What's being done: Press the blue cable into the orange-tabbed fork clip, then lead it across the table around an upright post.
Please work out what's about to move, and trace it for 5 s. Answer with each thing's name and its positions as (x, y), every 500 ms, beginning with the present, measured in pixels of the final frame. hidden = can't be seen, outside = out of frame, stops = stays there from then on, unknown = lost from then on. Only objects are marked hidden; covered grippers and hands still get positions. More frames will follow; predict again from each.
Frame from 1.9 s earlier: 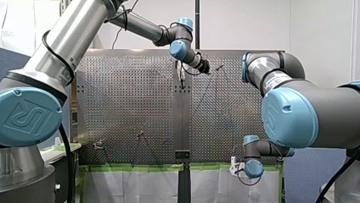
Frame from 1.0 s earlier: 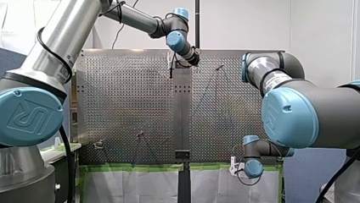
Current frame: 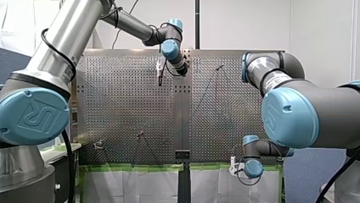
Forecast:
robot's left gripper: (184, 71) (176, 80) (168, 75) (152, 68) (142, 73) (135, 80) (138, 90) (141, 108) (134, 128) (123, 144) (128, 142)

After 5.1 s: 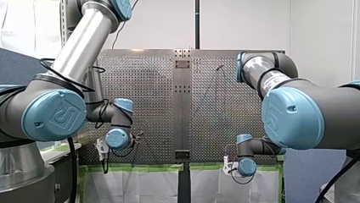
robot's left gripper: (131, 140) (131, 143) (138, 139) (141, 137) (136, 138) (133, 137) (132, 137) (127, 142) (125, 151) (124, 154) (123, 156)

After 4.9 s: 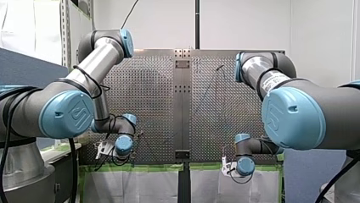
blue cable: (188, 121) (188, 121) (188, 121) (188, 122) (188, 123) (188, 125) (188, 128) (188, 128) (188, 128) (188, 126) (188, 124)
robot's left gripper: (123, 156) (122, 156) (120, 159) (122, 156) (121, 155) (126, 154) (127, 154) (125, 150) (127, 149) (132, 149) (132, 140)

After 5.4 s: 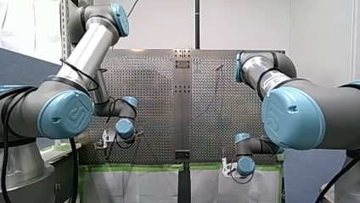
blue cable: (188, 122) (188, 122) (188, 122) (187, 122) (187, 123) (186, 130) (183, 151) (179, 179) (165, 195) (158, 195) (157, 195)
robot's left gripper: (130, 138) (130, 139) (130, 138) (129, 141) (127, 141) (131, 133) (130, 133) (133, 135) (131, 132) (127, 131) (121, 140)

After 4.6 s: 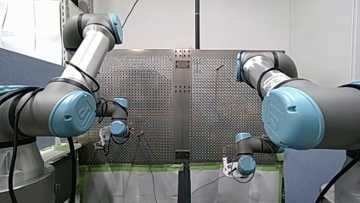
blue cable: (157, 195) (157, 195) (157, 195) (157, 195) (157, 195) (158, 196) (159, 196) (161, 196) (165, 196) (171, 195) (183, 192)
robot's left gripper: (126, 132) (119, 142) (119, 148) (134, 140) (138, 137) (145, 138) (159, 142) (167, 157) (168, 158) (172, 148) (186, 127)
robot's right gripper: (243, 172) (242, 172) (242, 172) (242, 172) (242, 172) (241, 172) (233, 160) (235, 152) (236, 134) (237, 117) (238, 101)

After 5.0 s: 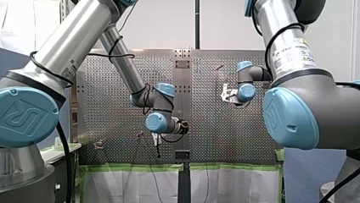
blue cable: (183, 192) (191, 186) (194, 181) (197, 176) (200, 170) (203, 164) (201, 159) (203, 161) (203, 161) (201, 160) (199, 155)
robot's left gripper: (186, 127) (197, 104) (201, 92) (204, 84) (208, 76) (211, 61) (209, 51) (210, 52) (215, 54) (212, 62) (198, 63)
robot's right gripper: (238, 101) (239, 87) (239, 73) (238, 62) (237, 50) (236, 49) (234, 46) (235, 47) (236, 45) stops

